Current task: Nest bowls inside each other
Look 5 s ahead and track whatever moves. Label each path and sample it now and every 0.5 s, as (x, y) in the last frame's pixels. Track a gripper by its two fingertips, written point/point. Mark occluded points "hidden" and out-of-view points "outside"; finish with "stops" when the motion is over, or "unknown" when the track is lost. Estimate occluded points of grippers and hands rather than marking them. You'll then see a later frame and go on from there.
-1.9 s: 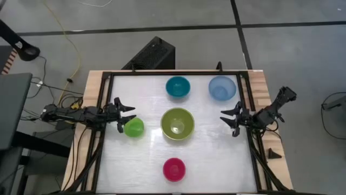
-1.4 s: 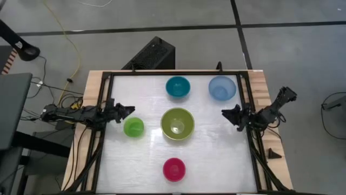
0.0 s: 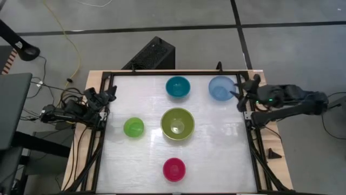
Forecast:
translucent blue bowl: (222, 88) (222, 88) (222, 88) (210, 94) (197, 102) (184, 110) (174, 118) (176, 121) stops
robot's left gripper: (116, 86)/(112, 88) (117, 88)/(113, 90) (118, 89)/(114, 91) (119, 89)/(115, 91) (120, 90)/(117, 92) (122, 91)/(119, 93) (122, 91)/(119, 93) (123, 94)/(120, 95) (131, 109)/(128, 110) (131, 113)/(127, 114) (136, 118)/(135, 119)
robot's right gripper: (226, 92)/(232, 84) (219, 101)/(223, 94) (219, 104)/(222, 97) (209, 107)/(210, 107) (198, 104)/(197, 103) (181, 126)/(181, 125) (177, 135)/(177, 134) (171, 140)/(172, 133) (164, 104)/(168, 96) (177, 94)/(179, 87) (186, 98)/(185, 90)

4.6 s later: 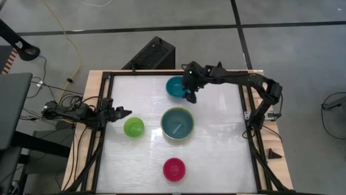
teal bowl: (178, 87) (178, 87) (175, 88) (172, 90) (172, 103) (171, 120) (176, 118) (179, 116) stops
small lime green bowl: (134, 127) (134, 127) (134, 127) (134, 127) (134, 127) (134, 127) (134, 127) (134, 127) (134, 127) (134, 128) (143, 123)
robot's left gripper: (131, 112)/(128, 113) (136, 119)/(135, 120) (134, 123)/(135, 126) (136, 134)/(138, 138) (136, 134)/(138, 139) (136, 133)/(138, 138) (136, 133)/(138, 138) (135, 132)/(137, 138) (132, 131)/(135, 136) (132, 136)/(134, 141) (139, 139)/(139, 141)
robot's right gripper: (181, 97)/(182, 89) (187, 98)/(186, 90) (182, 97)/(182, 95) (176, 95)/(175, 94) (176, 122)/(176, 121) (177, 133)/(177, 131) (181, 132)/(180, 131) (183, 130)/(182, 125) (170, 126)/(171, 117) (183, 98)/(186, 91) (205, 96)/(209, 89)

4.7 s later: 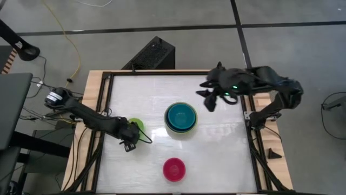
small lime green bowl: (134, 128) (150, 120) (166, 112) (176, 112) (182, 116) stops
robot's left gripper: (131, 134)/(134, 140) (149, 141)/(149, 141) (169, 124)/(169, 124) (183, 121)/(183, 121) (181, 122)/(181, 122) (187, 122)/(188, 128) (177, 126)/(179, 134) (161, 143)/(165, 148) (159, 156)/(163, 161) (163, 161)/(167, 165) (165, 161)/(168, 165)
robot's right gripper: (196, 94)/(199, 86) (207, 99)/(212, 91) (220, 112)/(224, 106) (220, 129)/(222, 124) (223, 134)/(224, 129) (227, 136)/(227, 130) (226, 136)/(226, 131) (220, 131)/(221, 128) (215, 136)/(216, 132) (210, 138)/(211, 134) (210, 138)/(211, 134)

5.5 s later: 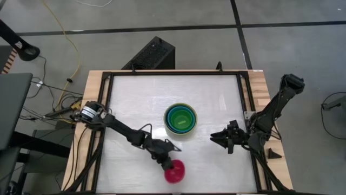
pink bowl: (175, 171) (187, 131) (179, 112) (181, 119) stops
robot's left gripper: (174, 168)/(174, 168) (186, 129)/(186, 129) (176, 110)/(176, 110) (177, 117)/(179, 119) (179, 111)/(183, 115) (179, 122)/(179, 122) (177, 127)/(177, 127) (178, 122)/(178, 122) (149, 105)/(149, 105) (137, 107)/(137, 107) (134, 105)/(134, 105)
robot's right gripper: (210, 138)/(211, 134) (210, 138)/(211, 134) (208, 137)/(209, 133) (205, 136)/(206, 132) (205, 136)/(206, 132) (205, 136)/(206, 132) (205, 136)/(206, 132) (205, 136)/(205, 132) (224, 115)/(222, 110) (230, 109)/(228, 104) (230, 113)/(229, 109)

